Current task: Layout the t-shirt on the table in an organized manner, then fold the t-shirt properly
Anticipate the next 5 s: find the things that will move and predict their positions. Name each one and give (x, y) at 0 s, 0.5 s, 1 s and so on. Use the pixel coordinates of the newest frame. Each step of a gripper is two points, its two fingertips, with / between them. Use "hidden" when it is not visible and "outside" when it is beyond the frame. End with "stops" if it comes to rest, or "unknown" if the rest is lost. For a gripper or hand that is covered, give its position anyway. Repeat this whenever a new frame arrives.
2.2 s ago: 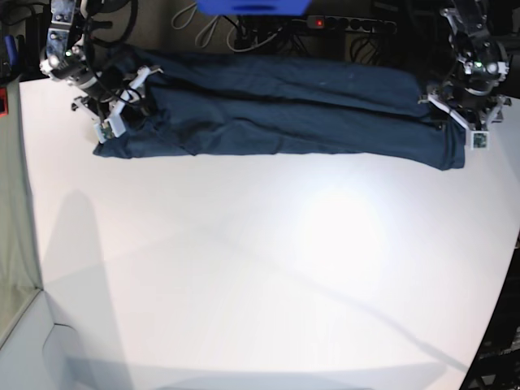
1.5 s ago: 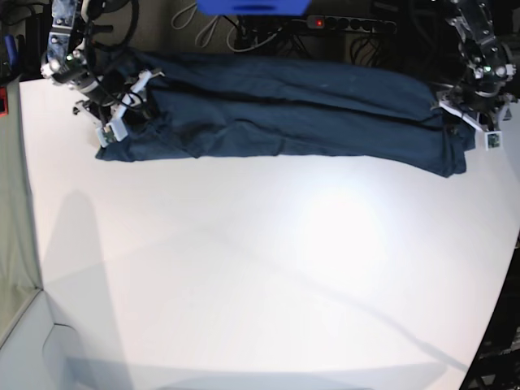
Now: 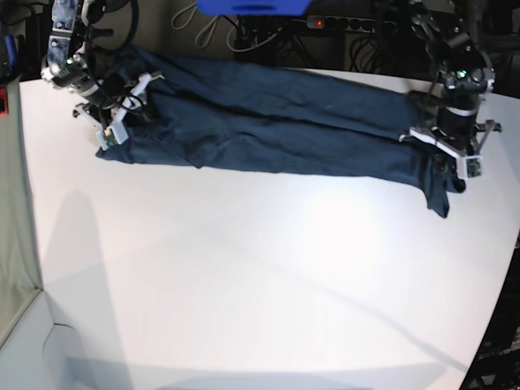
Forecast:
dark blue t-shirt: (275, 122) (241, 119) (236, 116) stops
robot's left gripper: (443, 171)/(440, 171) (315, 149)/(311, 148) (274, 122)/(270, 120) (263, 145)/(260, 143) (266, 141)/(262, 139) (247, 144)/(226, 130) (282, 142)/(268, 133) (236, 100)/(225, 86) (367, 167)/(332, 148) (380, 155)/(342, 142) (378, 152)/(341, 141)
robot's right gripper: (154, 117)/(137, 123) (154, 120)/(136, 126) (154, 120)/(136, 127) (154, 120)/(136, 127) (154, 123)/(136, 129) (154, 124)/(136, 130) (154, 128)/(136, 135) (153, 133)/(135, 139) (156, 125)/(128, 135) (140, 134)/(108, 143) (144, 117)/(114, 124)

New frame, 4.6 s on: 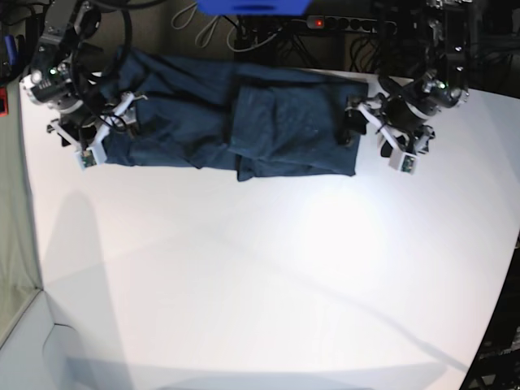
dark blue t-shirt: (235, 116) (235, 116) (235, 116) (239, 117) (242, 121) (276, 127) (318, 132) (318, 132) (319, 133) (323, 136) (326, 134)
robot's left gripper: (378, 155)/(340, 143) (378, 151)/(341, 139) (378, 151)/(341, 139) (377, 148)/(340, 136) (377, 148)/(340, 136) (373, 149)/(336, 138) (378, 146)/(341, 134) (411, 146)/(371, 135) (423, 135)/(385, 131) (414, 136)/(375, 130) (414, 136)/(375, 130)
robot's right gripper: (137, 135)/(105, 143) (140, 118)/(110, 124) (140, 118)/(111, 123) (154, 123)/(140, 126) (150, 133)/(147, 134) (217, 155)/(213, 157) (334, 140)/(332, 144) (335, 135)/(333, 139) (337, 138)/(335, 143) (357, 147)/(355, 151) (382, 124)/(365, 160)

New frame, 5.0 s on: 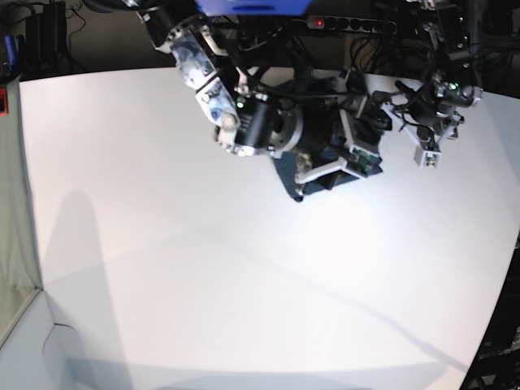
dark blue t-shirt: (326, 134) (323, 133) (321, 128) (321, 125) (321, 126) (290, 143) (275, 152) (278, 155) (282, 159) stops
robot's left gripper: (414, 136)/(375, 130) (421, 133)/(382, 128) (420, 134)/(382, 129) (425, 135)/(386, 129) (424, 131)/(386, 126) (422, 142)/(385, 138) (377, 144)/(337, 124) (337, 157)/(300, 138) (390, 210)/(352, 205) (431, 182)/(395, 181) (392, 160)/(355, 152)
robot's right gripper: (383, 126)/(366, 162) (318, 141)/(297, 174) (342, 64)/(334, 92) (332, 80)/(322, 108) (342, 122)/(328, 145) (272, 160)/(253, 174) (264, 164)/(245, 177) (262, 162)/(244, 176) (259, 160)/(241, 175) (260, 166)/(240, 182) (204, 179)/(181, 191)

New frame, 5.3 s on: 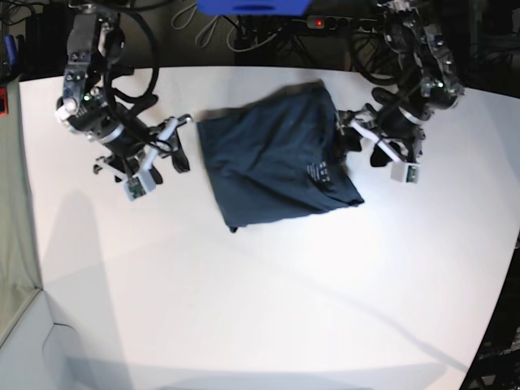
dark blue t-shirt: (277, 159) (277, 161) (223, 172) (200, 179) (207, 174) (251, 186) (238, 186) (215, 175) stops
robot's left gripper: (369, 165)/(331, 160) (319, 163)/(286, 160) (256, 174)/(239, 170) (227, 188)/(223, 185) (243, 189)/(242, 184) (278, 205)/(278, 200) (238, 214)/(239, 209) (216, 196)/(218, 192) (202, 228)/(220, 191) (180, 268)/(197, 225) (297, 323)/(275, 278)
robot's right gripper: (186, 172)/(164, 183) (182, 159)/(160, 170) (179, 149)/(157, 160) (138, 145)/(115, 155) (113, 141)/(90, 148) (115, 136)/(92, 142) (115, 135)/(92, 142) (115, 135)/(92, 142) (116, 135)/(93, 142) (116, 135)/(93, 142) (114, 158)/(91, 164)

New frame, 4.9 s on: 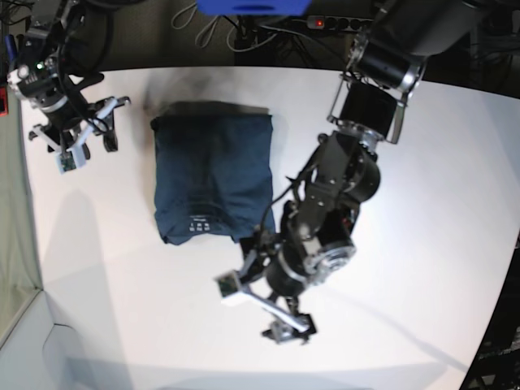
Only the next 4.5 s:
robot's left gripper: (256, 328)/(243, 280) (397, 224)/(380, 206) (418, 154)/(418, 154) (352, 56)/(352, 55) outside outside (325, 5)/(325, 5) (361, 29)/(361, 29) (360, 20)/(360, 20) (370, 23)/(370, 23)
robot's right gripper: (115, 149)/(92, 156) (141, 158)/(118, 164) (131, 125)/(130, 125) (130, 59)/(129, 59) (146, 9)/(145, 9) outside (201, 0)/(200, 0) (196, 3)/(195, 3) outside outside

